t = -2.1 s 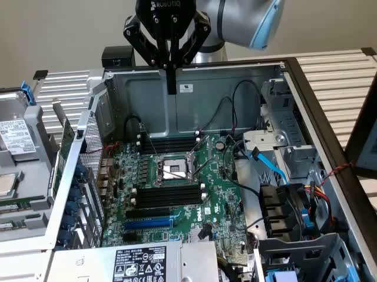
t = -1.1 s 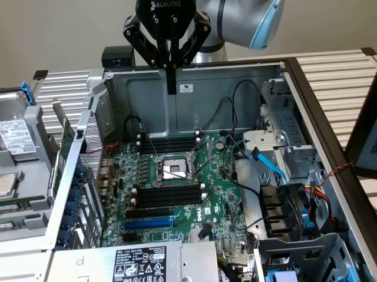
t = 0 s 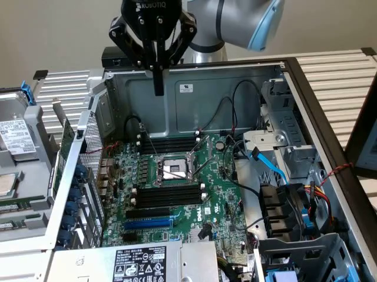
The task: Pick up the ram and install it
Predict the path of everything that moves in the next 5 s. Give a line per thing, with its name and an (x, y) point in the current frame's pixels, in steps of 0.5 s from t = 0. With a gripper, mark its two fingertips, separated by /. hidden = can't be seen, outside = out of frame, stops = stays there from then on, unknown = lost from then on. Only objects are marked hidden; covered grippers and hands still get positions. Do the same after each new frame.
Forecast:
black Robotiq gripper: (157, 96)/(162, 95) (144, 97)/(148, 96) (130, 98)/(135, 98) (118, 100)/(123, 99) (104, 102)/(109, 101) (90, 104)/(94, 104) (75, 106)/(80, 106) (62, 109)/(66, 109) (48, 111)/(53, 111) (34, 114)/(39, 113) (20, 116)/(25, 116)

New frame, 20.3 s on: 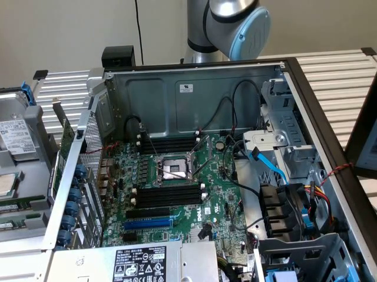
black Robotiq gripper: outside outside outside outside outside outside (0, 196)/(1, 178) (1, 201)/(4, 182) (2, 206)/(8, 188) (4, 210)/(10, 191) (5, 213)/(13, 195)

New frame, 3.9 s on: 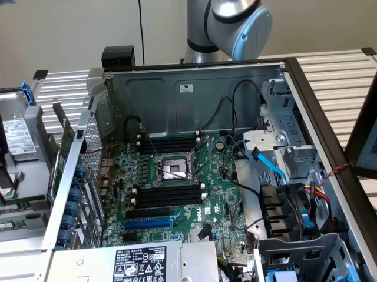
black Robotiq gripper: (2, 205)/(8, 187) (3, 209)/(10, 191) (5, 213)/(12, 194) (7, 216)/(14, 197) (8, 216)/(16, 198) (12, 220)/(20, 203) (13, 222)/(21, 206) (14, 224)/(21, 209) (16, 226)/(21, 212) (16, 227)/(21, 214) (16, 226)/(19, 217)

